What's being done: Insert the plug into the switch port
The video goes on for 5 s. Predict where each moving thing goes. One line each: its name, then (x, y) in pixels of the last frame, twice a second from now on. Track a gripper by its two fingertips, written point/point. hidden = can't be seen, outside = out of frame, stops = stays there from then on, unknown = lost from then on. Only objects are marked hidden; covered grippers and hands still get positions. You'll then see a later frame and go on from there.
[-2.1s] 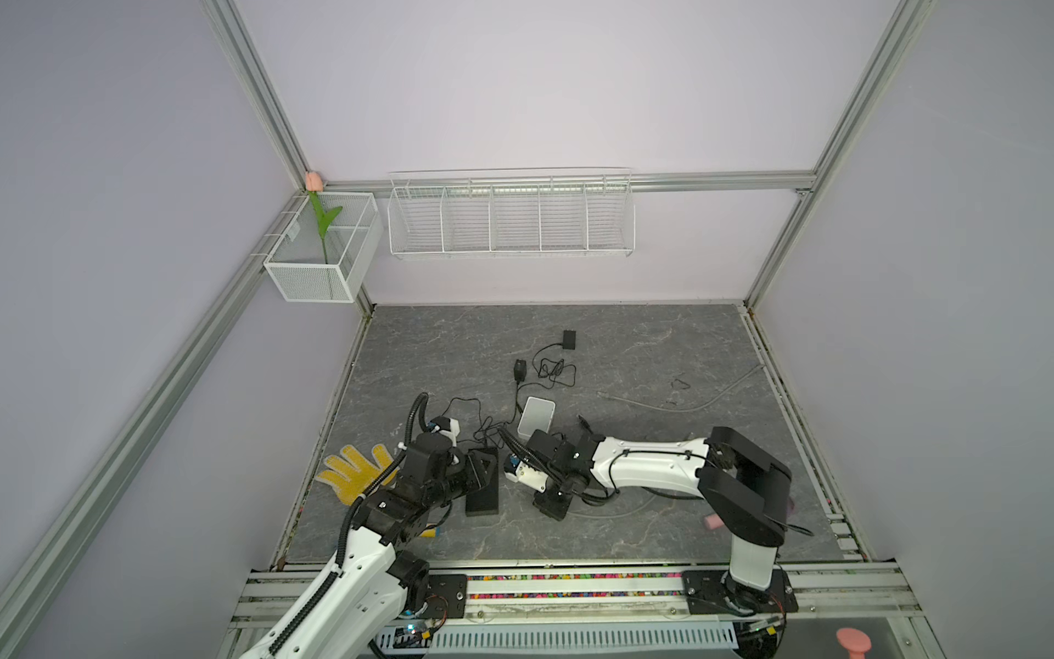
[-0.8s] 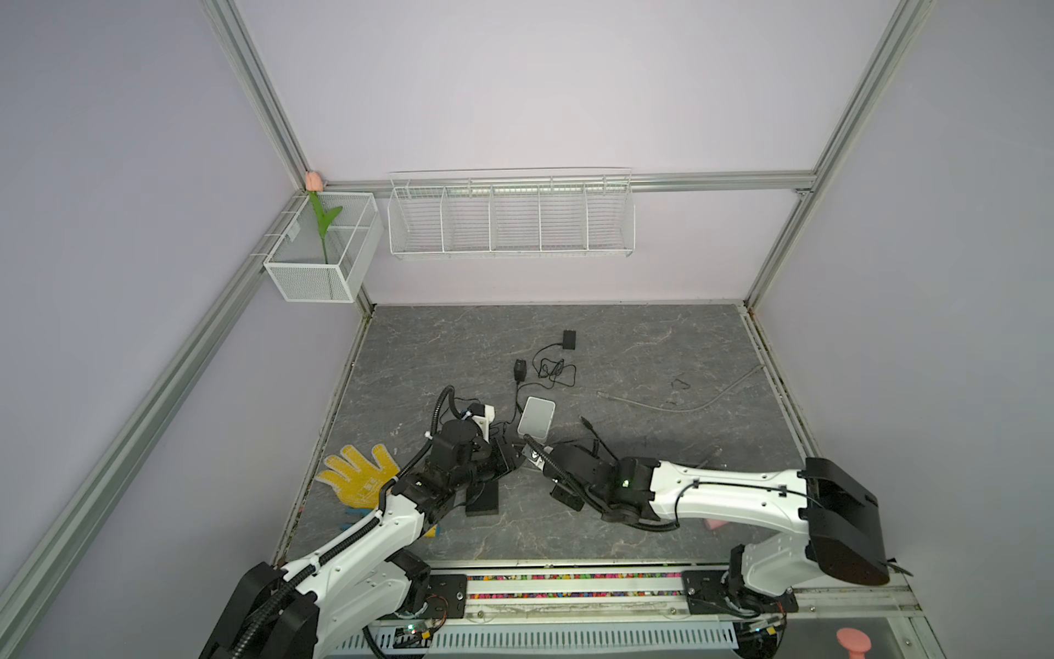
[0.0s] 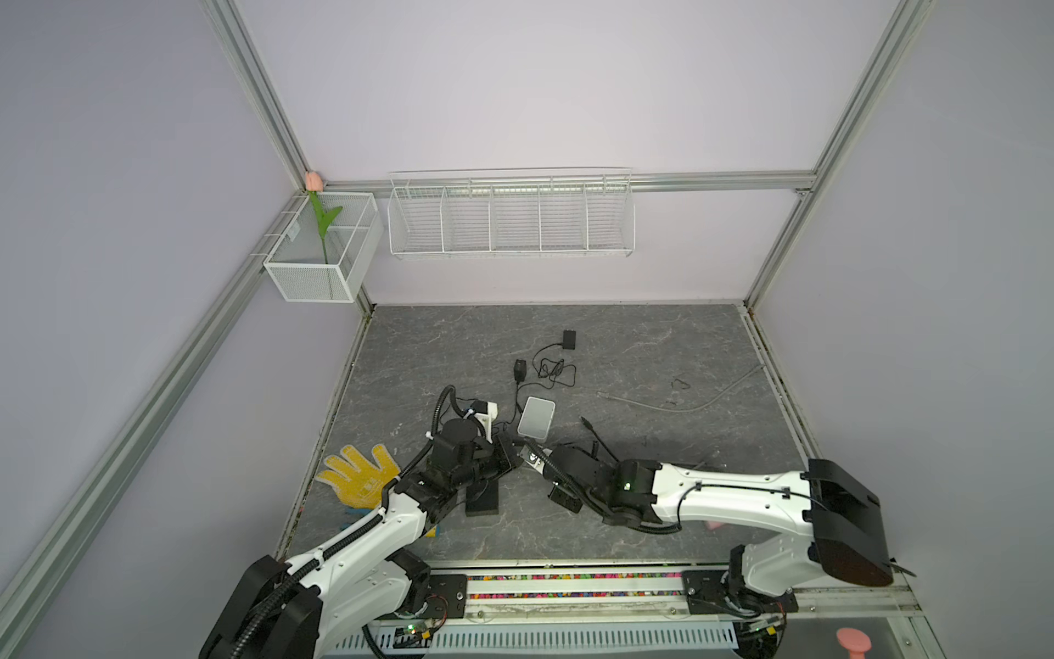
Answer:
robot's left gripper: (532, 446)/(534, 444) (533, 445)/(534, 444) (531, 449)/(532, 448) (530, 450)/(531, 449) (530, 450)/(531, 449) (523, 454)/(535, 448) (467, 457)/(488, 444) (465, 486)/(478, 477) stops
robot's right gripper: (554, 467)/(555, 465) (551, 470)/(555, 462) (553, 458)/(568, 434) (543, 473)/(548, 462) (542, 473)/(545, 468) (544, 469)/(545, 468) (542, 489)/(542, 487) (528, 498)/(529, 496) (525, 507)/(525, 506) stops

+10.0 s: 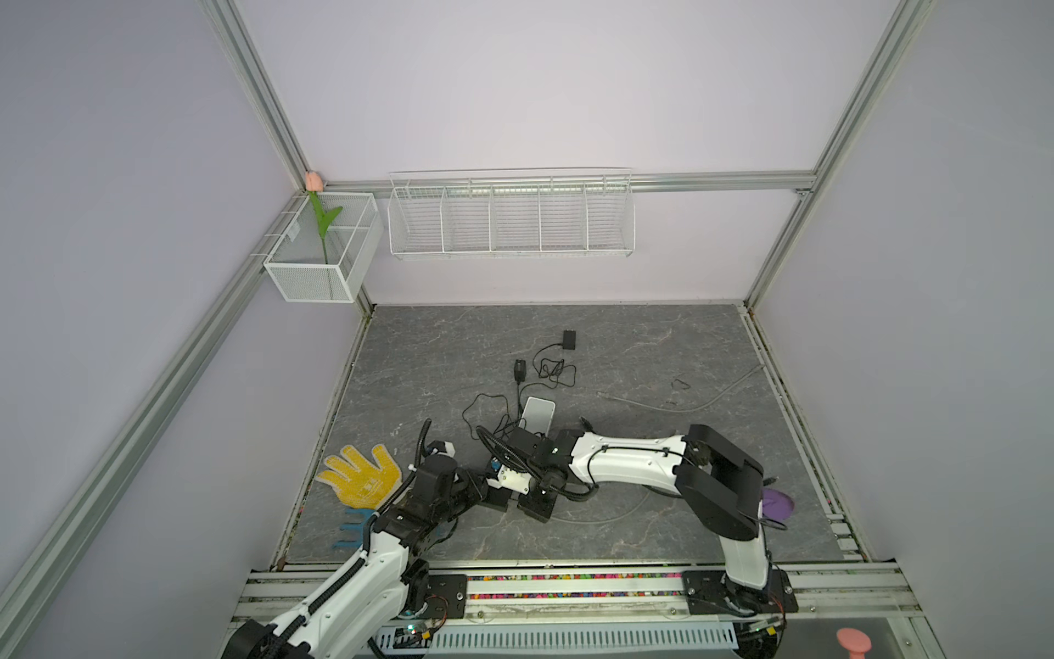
robot's left gripper: (482, 485)/(490, 479) (481, 487)/(487, 483) (480, 488)/(486, 485) (479, 488)/(485, 484) (469, 504)/(495, 489) (468, 489)/(494, 474) (484, 473)/(502, 462) (492, 463)/(507, 454) (482, 464)/(498, 453) (472, 467)/(487, 456) (471, 476)/(485, 466)
robot's right gripper: (526, 511)/(526, 509) (525, 511)/(525, 510) (523, 515)/(523, 514) (521, 515)/(522, 512) (512, 502)/(517, 488) (521, 486)/(527, 471) (527, 472)/(533, 460) (523, 474)/(527, 462) (533, 487)/(537, 475) stops

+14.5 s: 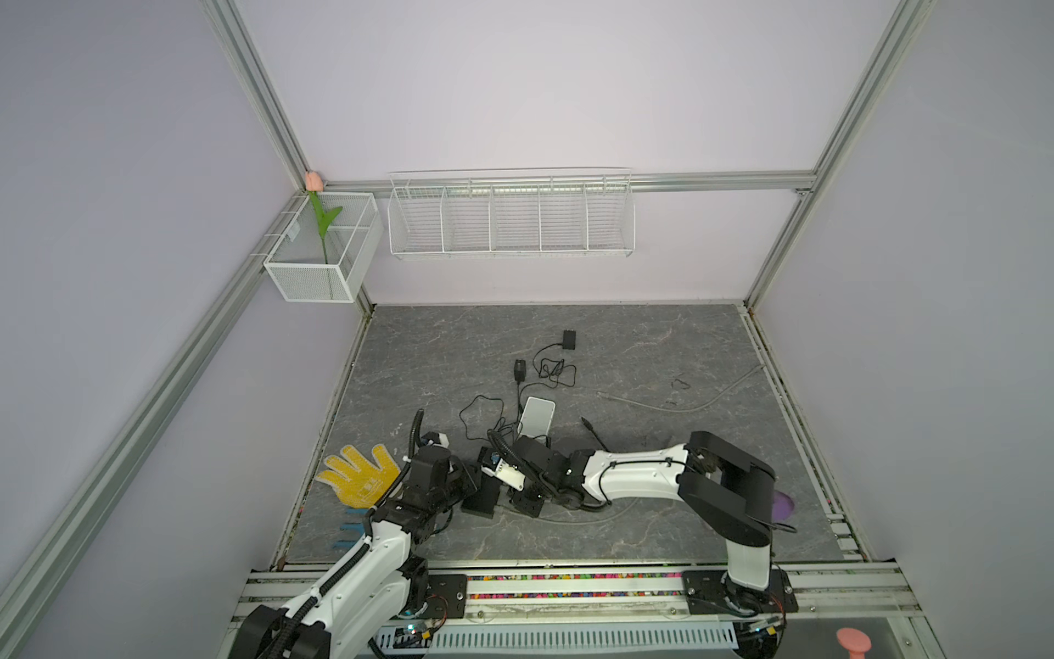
black network switch: (484, 481) (483, 479) (483, 478) (484, 479) (484, 479) (484, 479) (484, 479) (484, 479) (478, 479) (458, 478) (455, 478)
robot's left gripper: (473, 476)/(482, 470) (472, 472)/(481, 466) (470, 471)/(479, 465) (465, 463)/(476, 457) (482, 459)/(495, 455) (506, 475)/(518, 472) (507, 477)/(520, 473) (504, 483)/(516, 479) (501, 477)/(514, 473) (469, 455)/(481, 449) (474, 420)/(511, 407)
robot's right gripper: (507, 494)/(509, 490) (504, 491)/(506, 487) (503, 490)/(505, 486) (496, 476)/(503, 463) (535, 458)/(547, 442) (563, 456)/(580, 441) (589, 468)/(610, 450) (585, 481)/(607, 463) (598, 478)/(622, 459) (611, 472)/(644, 449) (608, 453)/(645, 433)

